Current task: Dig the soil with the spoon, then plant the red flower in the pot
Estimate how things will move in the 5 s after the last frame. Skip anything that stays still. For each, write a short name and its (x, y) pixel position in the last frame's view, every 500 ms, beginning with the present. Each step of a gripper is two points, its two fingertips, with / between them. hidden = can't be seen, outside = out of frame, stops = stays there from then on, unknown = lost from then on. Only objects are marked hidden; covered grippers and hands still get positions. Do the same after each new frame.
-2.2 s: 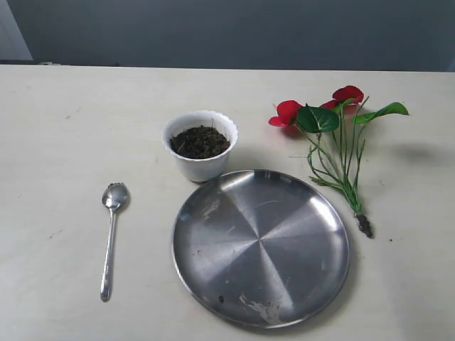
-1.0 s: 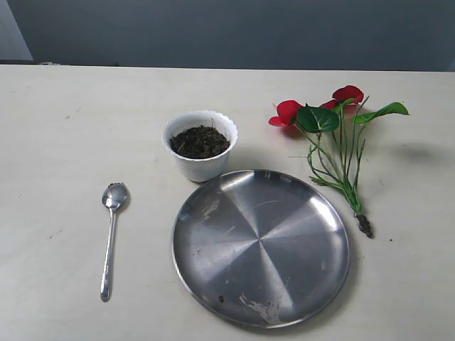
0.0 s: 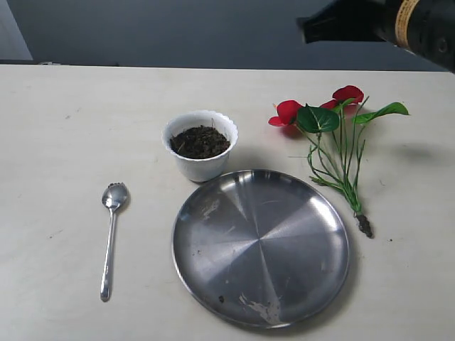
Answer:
metal spoon: (112, 239) (112, 239) (112, 239) (112, 239) (106, 240) (92, 238) (96, 196) (204, 115) (247, 143) (248, 148) (250, 148)
robot's right gripper: outside (235, 139)/(235, 139) (114, 211)/(114, 211) (84, 247)/(105, 235) (97, 265)/(121, 251) (106, 261)/(110, 259) (80, 213)/(84, 210) (211, 104)/(213, 99) (267, 150)/(267, 145) (272, 137)/(272, 133) (272, 142)/(273, 138)

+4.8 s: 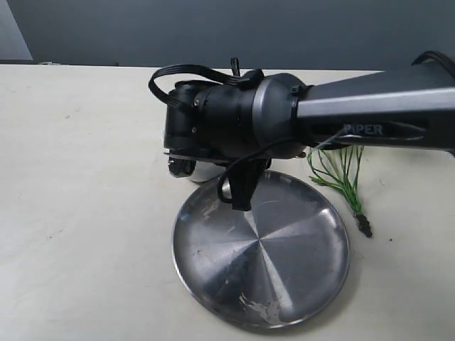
metal spoon: (249, 149) (251, 146) (265, 131) (275, 155) (276, 211) (277, 225) (277, 233) stops
robot's right gripper: (265, 154)/(266, 150) (261, 153)/(262, 149) (279, 128)/(282, 124) (305, 202)/(309, 199) (286, 228)/(290, 226) (286, 240)/(290, 238) (283, 251)/(305, 234) (323, 180)/(352, 164) (355, 160)/(382, 154) (338, 150)/(364, 145) (338, 164)/(369, 157)

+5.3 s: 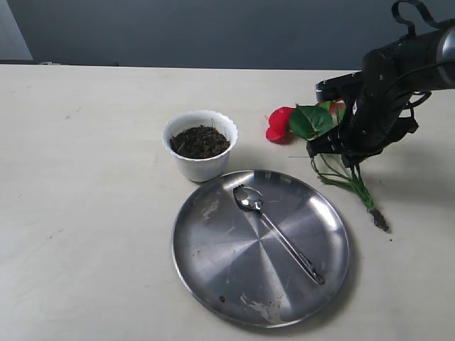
red flower with green leaves: (336, 153) (339, 90) (290, 26) (231, 5) (217, 44) (226, 59) (227, 62) (209, 62) (204, 65) (208, 68) (209, 68)
robot's right gripper: (347, 163)/(352, 162) (347, 119)/(350, 118) (304, 45)/(307, 44) (224, 10)/(227, 10) (210, 77)/(213, 76) (211, 106)/(213, 105) (210, 109)/(213, 108) (203, 133)/(212, 127) (221, 130)/(231, 124) (261, 130)/(266, 126) (402, 178)/(402, 178)

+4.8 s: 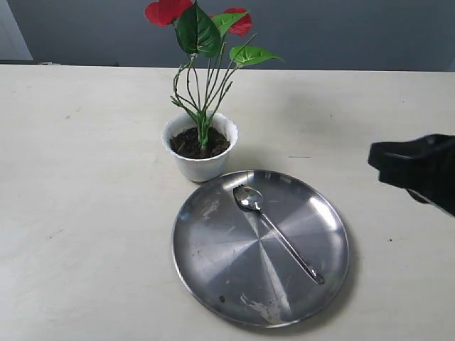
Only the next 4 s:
robot's right gripper: (372, 150)/(372, 150) (416, 177)/(416, 177) outside outside outside outside stops

